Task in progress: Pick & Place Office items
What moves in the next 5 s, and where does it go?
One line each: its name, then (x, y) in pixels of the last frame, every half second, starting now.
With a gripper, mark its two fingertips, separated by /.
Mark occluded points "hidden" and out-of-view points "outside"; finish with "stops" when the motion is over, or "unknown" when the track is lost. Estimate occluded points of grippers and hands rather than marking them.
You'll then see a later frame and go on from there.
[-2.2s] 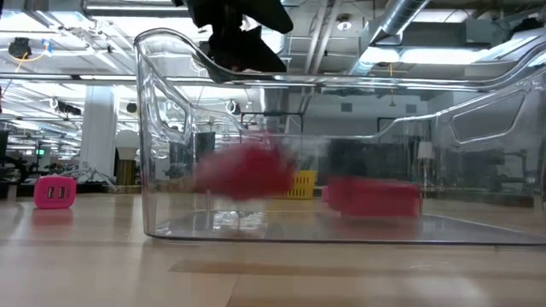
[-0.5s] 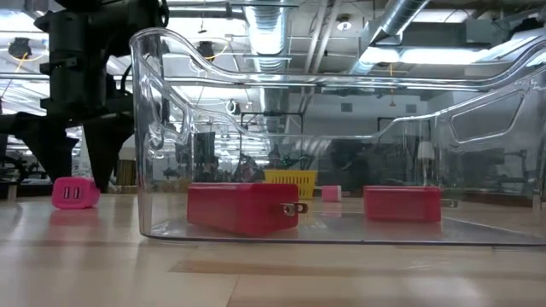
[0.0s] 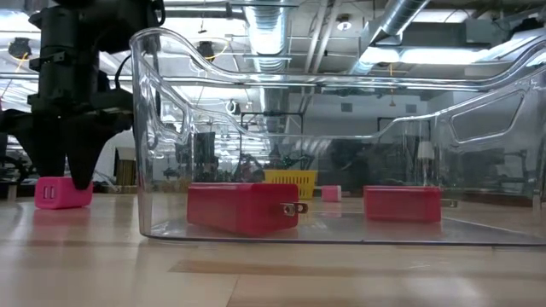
pink dual USB charger: (63, 193) (77, 170) hidden (301, 38) (307, 79) (311, 120) (312, 141) (312, 162) (322, 199) stops
robot's left gripper: (56, 191)/(78, 189) (75, 175)/(90, 164) (133, 27)/outside outside (305, 80)/(312, 57) (306, 129)/(314, 113) (304, 146)/(312, 133) (305, 145)/(313, 130) (304, 72)/(310, 39) (57, 13)/outside outside

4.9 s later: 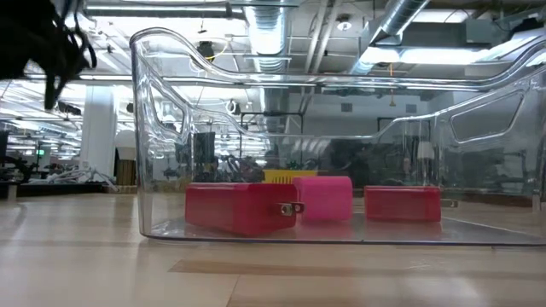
white and black charger: hidden hidden hidden hidden hidden hidden (34, 191) (34, 191) (34, 191) (34, 191) (47, 192)
robot's left gripper: outside outside outside outside outside (51, 179)/(82, 165) (77, 171)/(77, 154) (110, 146)/(99, 139) (63, 154)/(44, 156) (30, 158)/(3, 162) (25, 189)/(5, 195)

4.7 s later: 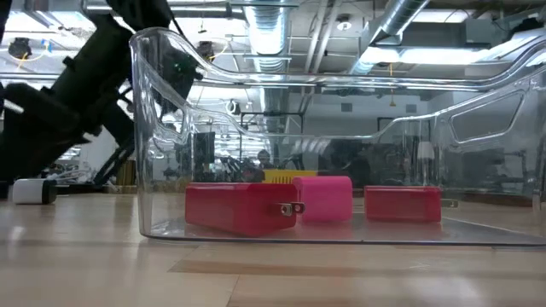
white and black charger: (34, 191) (56, 192) (69, 192) (95, 192) (124, 192) (124, 192) (124, 192) (145, 163) (198, 90) (250, 17) (328, 54)
robot's left gripper: (30, 173)/(5, 178) (44, 198)/(32, 203) (56, 203)/(49, 206) (79, 201)/(77, 204) (125, 192)/(129, 193) (132, 193)/(135, 195) (129, 204)/(131, 206) (126, 206)/(128, 207) (195, 113)/(198, 101) outside (344, 53)/(348, 33)

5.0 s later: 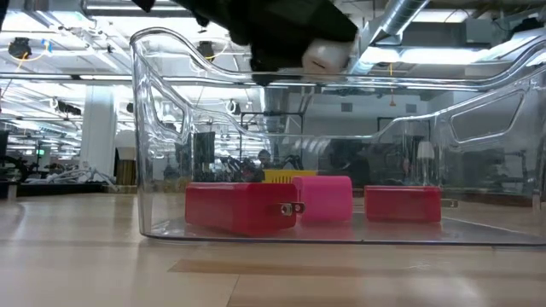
white and black charger: (328, 54) (340, 92) (333, 104) (342, 152) (354, 179) (368, 200) (370, 204) stops
robot's left gripper: (344, 53)/(348, 33) (358, 86)/(366, 69) (349, 105)/(358, 88) (349, 107)/(360, 83) (359, 31)/outside outside (179, 10)/outside (142, 34)/(128, 23) (123, 34)/(106, 22) (136, 48)/(124, 37) (140, 73)/(129, 61)
robot's right gripper: outside outside outside outside outside outside (406, 37)/(416, 52) (387, 63)/(398, 74) (385, 121)/(399, 127) (372, 168)/(385, 171) (374, 186)/(386, 184)

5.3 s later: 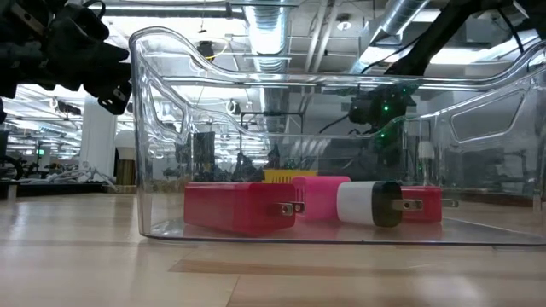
robot's left gripper: (141, 70)/(130, 58) (142, 67)/(131, 55) (142, 67)/(131, 54) (138, 64)/(126, 51) (141, 56)/(129, 43) (143, 52)/(132, 38) (146, 56)/(135, 42) (147, 51)/(136, 37) stops
robot's right gripper: (375, 187)/(387, 186) (380, 190)/(392, 189) (395, 195)/(405, 191) (398, 156)/(410, 156) (387, 160)/(400, 165) (390, 189)/(402, 187) (394, 185)/(400, 182) (397, 178)/(386, 173) (398, 200)/(385, 195) (385, 198)/(377, 196) (383, 194)/(383, 194)

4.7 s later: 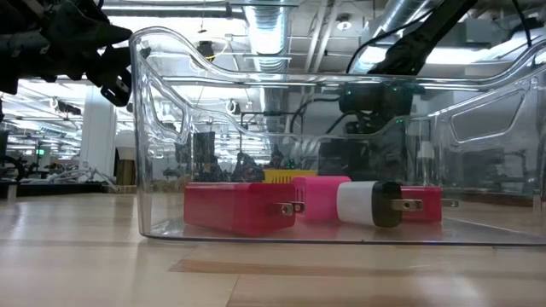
small pale yellow item: hidden hidden hidden hidden hidden hidden (374, 154) (327, 132) (289, 130) (291, 144) (300, 151)
robot's right gripper: (379, 192)/(375, 192) (387, 187)/(386, 187) (384, 165)/(391, 167) (404, 184)/(418, 182) (397, 197)/(410, 194) (398, 195)/(406, 195) (393, 189)/(399, 190) (307, 93)/(311, 101) (273, 126)/(278, 132) (279, 141)/(286, 147) (285, 145)/(290, 150)

